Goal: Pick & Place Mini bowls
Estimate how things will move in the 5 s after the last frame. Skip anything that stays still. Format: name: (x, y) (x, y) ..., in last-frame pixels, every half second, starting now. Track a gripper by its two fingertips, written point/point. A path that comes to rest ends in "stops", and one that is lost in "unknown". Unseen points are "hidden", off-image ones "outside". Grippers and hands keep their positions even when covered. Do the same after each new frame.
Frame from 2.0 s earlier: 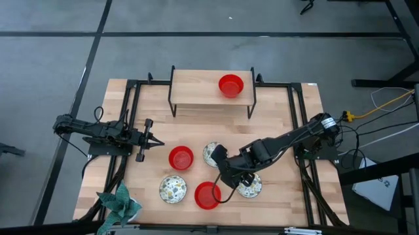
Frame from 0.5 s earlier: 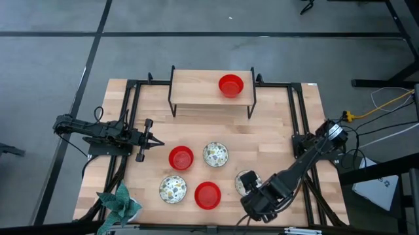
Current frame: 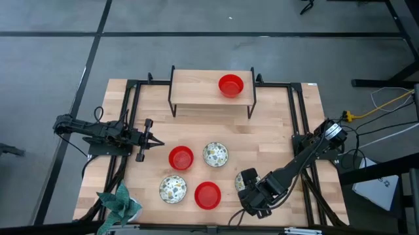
robot's right gripper: (250, 204)/(245, 190) (250, 204)/(245, 189) (257, 207)/(251, 193) (260, 206)/(253, 193) (257, 203)/(251, 189) (257, 196)/(250, 183) (258, 196)/(250, 185) (257, 195)/(252, 188) (257, 194)/(252, 187) (257, 195)/(252, 188) (254, 197)/(249, 190)

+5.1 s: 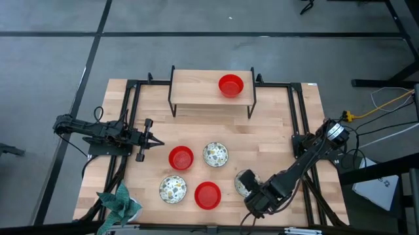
red mini bowl: (208, 195) (208, 195) (208, 195) (208, 195) (208, 195) (208, 195) (208, 195) (208, 195) (204, 190) (204, 189) (200, 189)
robot's right gripper: (252, 198)/(247, 191) (237, 201)/(230, 198) (224, 196)/(218, 193) (224, 195)/(217, 193) (221, 195)/(213, 193) (222, 196)/(214, 194) (222, 196)/(214, 195) (219, 193)/(213, 192) (216, 192)/(215, 192) (214, 191)/(214, 191) (212, 192)/(212, 192)

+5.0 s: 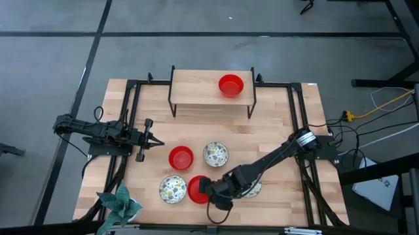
red mini bowl: (200, 189) (199, 174) (197, 158) (200, 138) (211, 111) (221, 83) (225, 79) (228, 81) (231, 83) stops
robot's right gripper: (212, 192)/(212, 192) (211, 187)/(211, 187) (207, 172)/(207, 172) (210, 144)/(210, 144) (219, 113)/(219, 113) (229, 93)/(229, 93) (234, 83)/(234, 83) (235, 86)/(235, 86) (236, 90)/(236, 90) stops

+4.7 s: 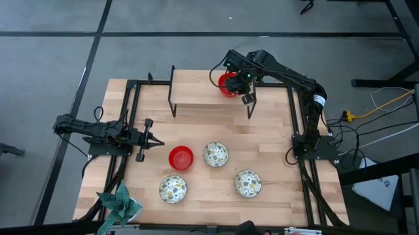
robot's right gripper: (236, 91)/(235, 89) (238, 91)/(237, 88) (236, 104)/(235, 101) (237, 130)/(235, 127) (243, 156)/(241, 153) (254, 171)/(251, 169) (257, 186)/(254, 183) (256, 191)/(253, 188) (260, 196)/(255, 191) stops

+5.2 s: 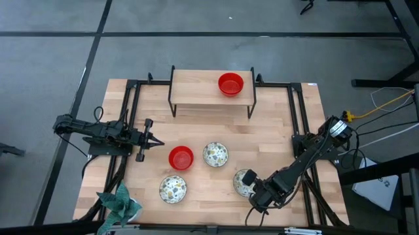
white speckled mini bowl: (247, 183) (247, 183) (242, 180) (244, 182) (246, 184) (246, 185) (246, 184) (245, 183) (243, 182) (232, 177) (216, 159)
robot's right gripper: (256, 193)/(256, 192) (256, 193)/(256, 193) (252, 189)/(252, 189) (254, 192)/(254, 192) (257, 195)/(253, 192) (257, 195)/(254, 193) (256, 194)/(254, 193) (253, 192)/(253, 191) (251, 190)/(251, 190) (243, 186)/(243, 186) (225, 168)/(224, 168)

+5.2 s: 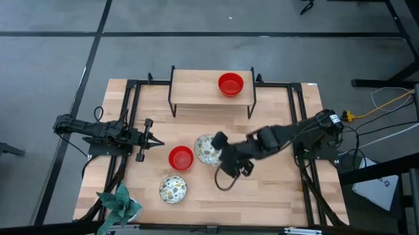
white speckled mini bowl: (208, 149) (203, 116) (202, 98) (202, 83) (197, 78) (195, 82) (195, 85) (194, 88) (200, 105) (210, 130) (217, 150)
robot's right gripper: (219, 158)/(218, 158) (211, 126)/(211, 126) (210, 108)/(210, 108) (211, 93)/(210, 93) (203, 88)/(202, 87) (203, 91)/(202, 90) (206, 88)/(206, 88) (204, 95)/(204, 95) (207, 111)/(207, 111) (221, 137)/(221, 137) (232, 161)/(231, 161)

